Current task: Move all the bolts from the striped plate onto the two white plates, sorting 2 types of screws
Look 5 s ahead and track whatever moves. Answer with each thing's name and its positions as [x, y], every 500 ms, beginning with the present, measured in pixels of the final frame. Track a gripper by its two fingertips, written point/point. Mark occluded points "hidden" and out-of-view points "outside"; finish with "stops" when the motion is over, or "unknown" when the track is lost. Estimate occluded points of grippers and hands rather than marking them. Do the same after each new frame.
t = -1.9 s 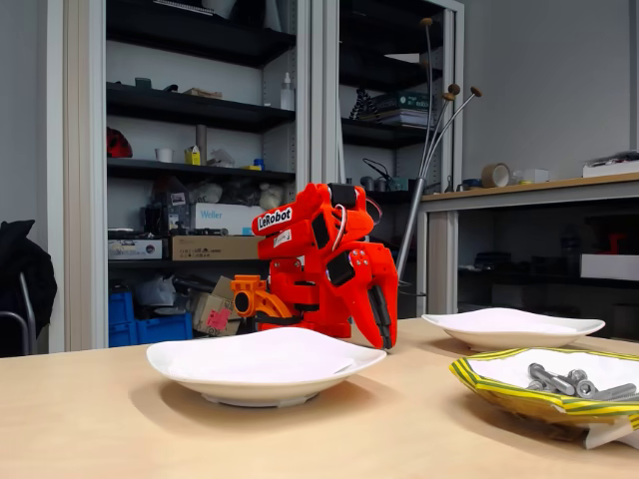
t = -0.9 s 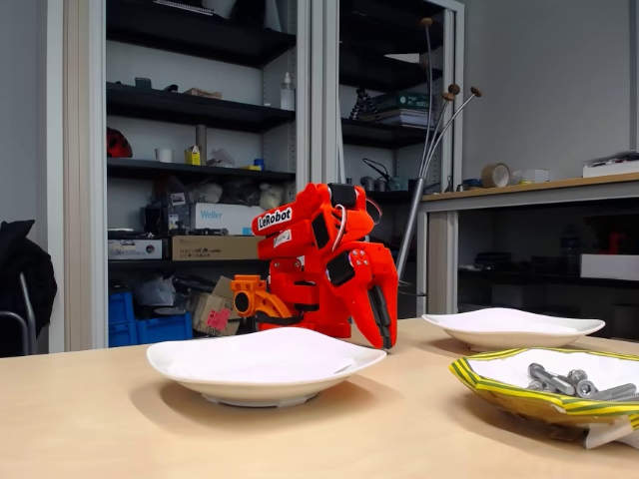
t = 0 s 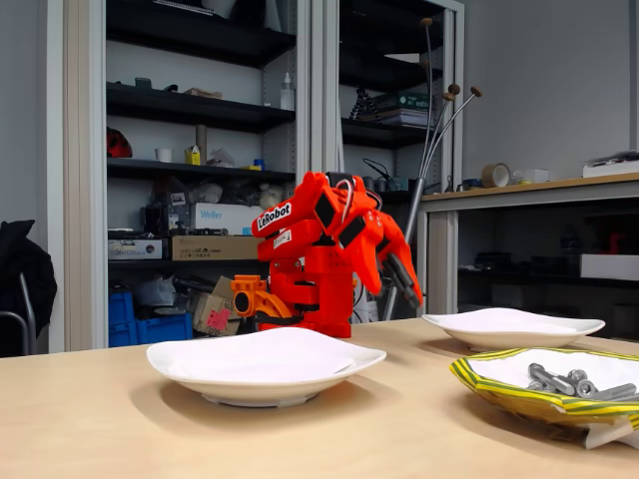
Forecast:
long silver bolt: [551, 379] [551, 379] [551, 379] [551, 379] [551, 379] [556, 379] [593, 378] [595, 359] [602, 376] [605, 385] [600, 385]
long silver bolt: [573, 384] [573, 384] [573, 384] [573, 384] [573, 384] [574, 383] [578, 374] [584, 350] [599, 368] [586, 376] [582, 379]
short silver bolt: [537, 388] [537, 388] [537, 388] [537, 388] [537, 388] [537, 388] hidden [571, 393] [561, 392] [557, 392] [551, 392]
short silver bolt: [576, 380] [576, 380] [576, 380] [576, 380] [576, 380] [578, 381] [589, 388] [592, 386] [593, 389] hidden [594, 390]
gripper: [421, 316]/[393, 311] [433, 269]/[406, 261] [536, 301]/[509, 299] [580, 347]/[563, 350] [580, 355]/[559, 360] [568, 383]/[543, 389] [586, 399]/[585, 399] [595, 372]/[595, 372] [616, 395]/[616, 395] [629, 399]/[617, 404] [619, 402]/[607, 407]

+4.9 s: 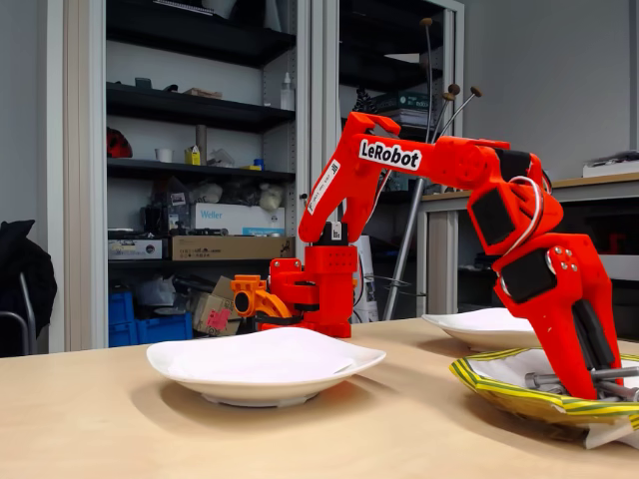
long silver bolt: [603, 385] [587, 385] [597, 376] [602, 359] [581, 312] [404, 301] [298, 361] [252, 371] [247, 371] stops
long silver bolt: [584, 377] [572, 384] [578, 382] stops
short silver bolt: [554, 392] [539, 390] stops
short silver bolt: [595, 390] [589, 389] [585, 389] stops
gripper: [621, 403]/[609, 407] [604, 397]/[592, 401] [609, 384]/[609, 385] [612, 373]/[612, 373] [589, 327]/[589, 327] [386, 293]/[386, 293] [306, 326]/[300, 326] [372, 311]/[356, 309] [551, 322]/[537, 321] [582, 372]/[571, 374] [592, 395]/[590, 395]

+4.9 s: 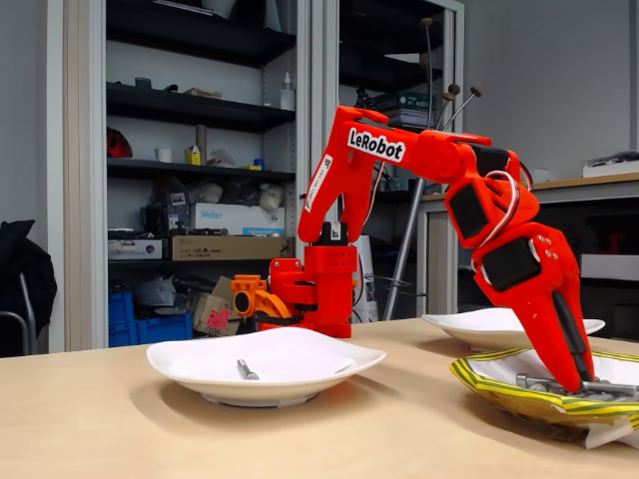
long silver bolt: [576, 385] [574, 375] [514, 329] [383, 312] [340, 329] [298, 346] [264, 359] stops
gripper: [591, 392]/[586, 393] [583, 391]/[583, 391] [539, 340]/[539, 340] [369, 317]/[369, 317] [269, 336]/[268, 337] [341, 326]/[332, 328] [500, 329]/[497, 327] [538, 375]/[546, 377] [535, 400]/[550, 402] [547, 391]/[548, 391] [538, 407]/[546, 410]

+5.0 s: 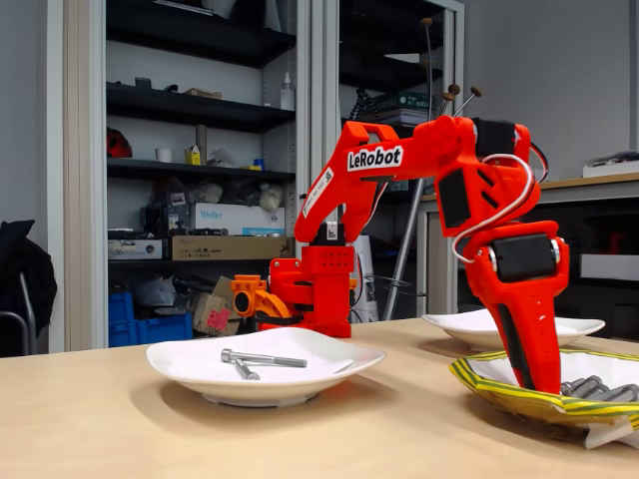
short silver bolt: hidden [543, 384] [541, 334] [549, 280] [532, 290] hidden hidden hidden hidden hidden hidden
short silver bolt: [575, 386] [573, 386] [573, 386] [573, 386] [573, 386] [573, 386] [573, 386] [573, 386] [573, 386] [595, 391] [600, 392]
long silver bolt: [584, 387] [584, 387] [584, 387] [584, 387] [584, 387] [584, 387] [584, 387] [584, 387] [585, 388] [609, 389] [614, 392]
gripper: [538, 407]/[546, 410] [533, 397]/[533, 397] [536, 333]/[536, 333] [555, 284]/[555, 284] [528, 291]/[520, 294] [559, 284]/[551, 286] [600, 334]/[607, 331] [562, 375]/[578, 373] [553, 386]/[569, 387] [588, 389]/[599, 389] [594, 400]/[604, 401]

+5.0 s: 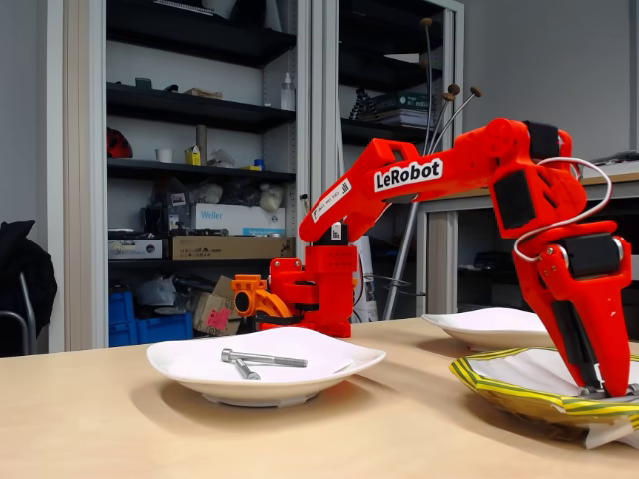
short silver bolt: [600, 392] [590, 375] [579, 358] [557, 324] [527, 299] [520, 299] [521, 303] [517, 318] [512, 332] stops
long silver bolt: [614, 392] [587, 388] [560, 383] [549, 381] stops
gripper: [594, 400]/[604, 401] [589, 397]/[591, 397] [568, 381]/[568, 381] [559, 343]/[559, 343] [525, 303]/[525, 303] [515, 304]/[515, 304] [526, 292]/[528, 292] [548, 292]/[553, 288] [582, 336]/[586, 334] [566, 373]/[566, 374] [552, 388]/[552, 390]

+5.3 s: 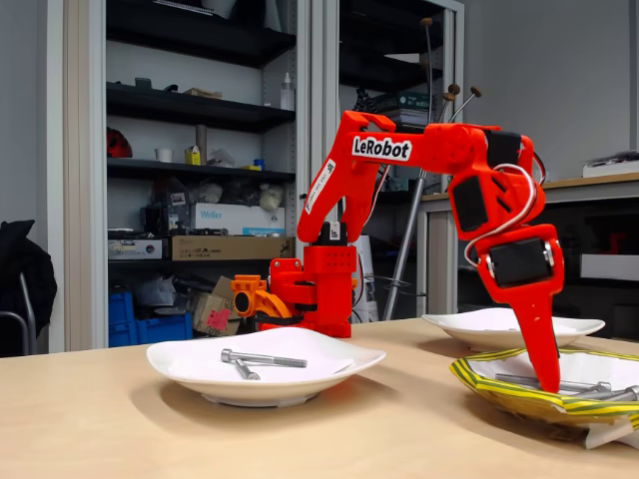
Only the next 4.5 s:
long silver bolt: [553, 384] [510, 332] [414, 312] [344, 312] [320, 316] [285, 340] [256, 365] stops
gripper: [554, 397]/[554, 397] [537, 358]/[537, 358] [414, 313]/[414, 313] [336, 312]/[336, 312] [322, 315]/[322, 315] [288, 329]/[281, 329] [364, 330]/[360, 330] [493, 315]/[491, 314] [561, 316]/[561, 314] [612, 360]/[613, 360]

